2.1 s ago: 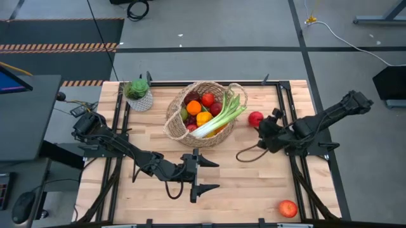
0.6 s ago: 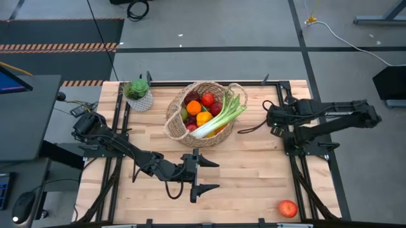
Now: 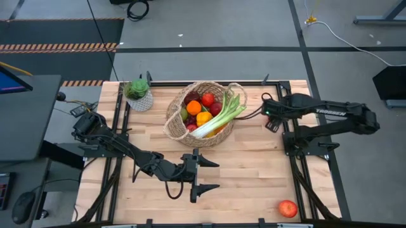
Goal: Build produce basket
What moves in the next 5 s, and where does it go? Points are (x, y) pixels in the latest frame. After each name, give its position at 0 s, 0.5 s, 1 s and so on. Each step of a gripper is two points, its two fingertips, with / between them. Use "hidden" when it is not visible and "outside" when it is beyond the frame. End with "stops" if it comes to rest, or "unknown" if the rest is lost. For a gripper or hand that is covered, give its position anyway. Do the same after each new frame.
red pomegranate: hidden (276, 118) (276, 118) (276, 118) (276, 118) (277, 118) (277, 122) (279, 129) (267, 136) (246, 155) (221, 136)
robot's right gripper: (274, 118)/(278, 111) (275, 117)/(279, 111) (276, 118)/(280, 112) (274, 117)/(278, 112) (274, 117)/(278, 112) (275, 117)/(277, 114) (276, 117)/(276, 116) (281, 123)/(281, 123) (274, 130)/(274, 130) (252, 147)/(252, 146) (229, 131)/(229, 131)

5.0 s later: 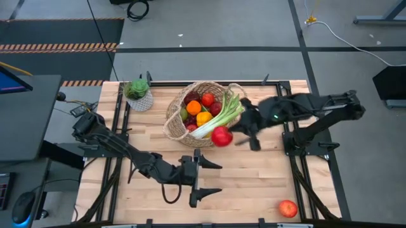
red pomegranate: (221, 136) (213, 115) (204, 97) (202, 95) stops
robot's right gripper: (229, 131)/(229, 131) (215, 105)/(215, 104) (215, 105)/(216, 93) (227, 124)/(227, 113) (246, 166)/(246, 156) (255, 188)/(255, 178) (258, 198)/(258, 187) (254, 194)/(255, 183) (254, 195)/(255, 184) (257, 197)/(256, 187) (271, 209)/(270, 198)

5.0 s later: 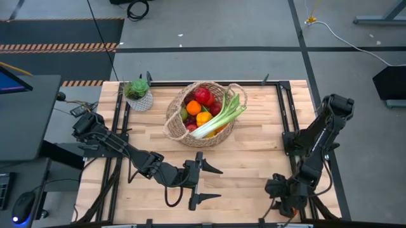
orange-red apple: (287, 208) hidden (287, 208) (287, 208) (287, 208) (287, 208) (280, 214) (278, 215) (278, 215) (275, 215) (270, 214)
robot's left gripper: (223, 173)/(221, 195) (230, 170)/(229, 191) (240, 172)/(236, 193) (237, 181)/(233, 202) (230, 201)/(223, 223) (224, 212)/outside stops
robot's right gripper: (271, 209)/(270, 198) (274, 210)/(272, 199) (286, 217)/(285, 207) (295, 211)/(298, 202) (298, 223)/(303, 214) (295, 218)/(301, 210) (289, 214)/(295, 206) (292, 218)/(296, 209) (293, 225)/(297, 216) outside/(294, 224) outside/(288, 227)

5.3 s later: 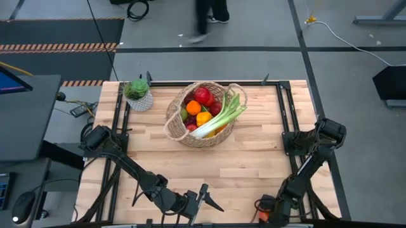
orange-red apple: (267, 213) (251, 200) (235, 191) (222, 183) (219, 180) (218, 179) (218, 176) (217, 176) stops
robot's left gripper: (224, 212)/outside (224, 212)/outside (218, 211)/outside (216, 194)/(214, 212) (217, 182)/(220, 199) (213, 180)/(218, 195) (217, 174)/(223, 189) (218, 168)/(224, 183) (217, 170)/(222, 185) (217, 171)/(222, 186) (216, 168)/(222, 182)
robot's right gripper: outside/(278, 221) (253, 212)/(256, 206) (241, 202)/(243, 194) (230, 192)/(231, 184) (226, 186)/(227, 178) (226, 185)/(227, 176) (227, 189)/(227, 180) (226, 188)/(225, 179) (225, 188)/(224, 179) (224, 187)/(223, 178) (222, 184)/(222, 175)

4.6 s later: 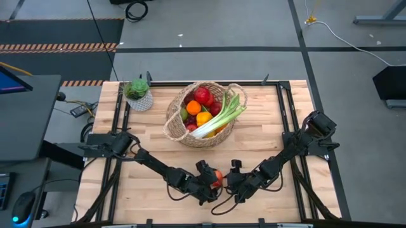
orange-red apple: (214, 179) (213, 177) (218, 174) (223, 170) (221, 144) (212, 108) hidden (209, 105) stops
robot's left gripper: (217, 171)/(222, 185) (216, 168)/(221, 182) (217, 169)/(221, 182) (234, 176)/(236, 192) (226, 137)/(232, 152) (208, 94)/(218, 107) (206, 92)/(217, 104) (199, 110)/(208, 123) (185, 123)/(190, 130) (188, 138)/(188, 139) (195, 154)/(195, 154)
robot's right gripper: (223, 186)/(223, 177) (222, 184)/(222, 175) (226, 191)/(224, 182) (250, 192)/(244, 182) (248, 184)/(244, 173) (243, 188)/(240, 178) (243, 185)/(241, 175) (240, 169)/(239, 159) (242, 144)/(243, 137) (246, 136)/(246, 136) (251, 137)/(251, 137)

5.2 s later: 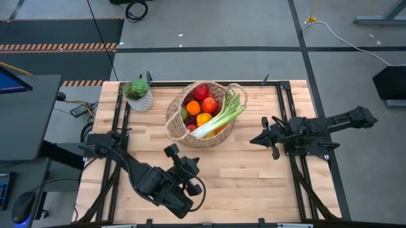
robot's left gripper: (198, 158)/(198, 158) (202, 168)/(202, 168) (196, 150)/(196, 150) (219, 179)/(219, 179) (234, 217)/(234, 217) (239, 190)/(239, 190) (211, 172)/(211, 172) (169, 137)/(169, 137) (159, 131)/(159, 131) stops

